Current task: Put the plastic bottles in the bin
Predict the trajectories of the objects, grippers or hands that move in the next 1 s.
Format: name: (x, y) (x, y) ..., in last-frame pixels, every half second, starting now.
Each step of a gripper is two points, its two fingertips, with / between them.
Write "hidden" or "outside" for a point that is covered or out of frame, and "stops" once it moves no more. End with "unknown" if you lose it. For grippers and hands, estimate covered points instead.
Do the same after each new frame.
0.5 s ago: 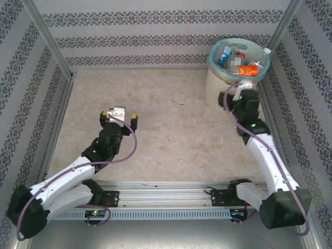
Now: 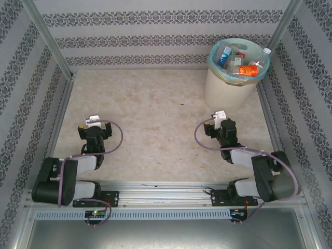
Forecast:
robot's left gripper: (85, 125)/(104, 122) (92, 118)/(109, 116) (98, 115)/(116, 116)
robot's right gripper: (208, 122)/(222, 119) (220, 113)/(238, 116) (219, 113)/(237, 115)

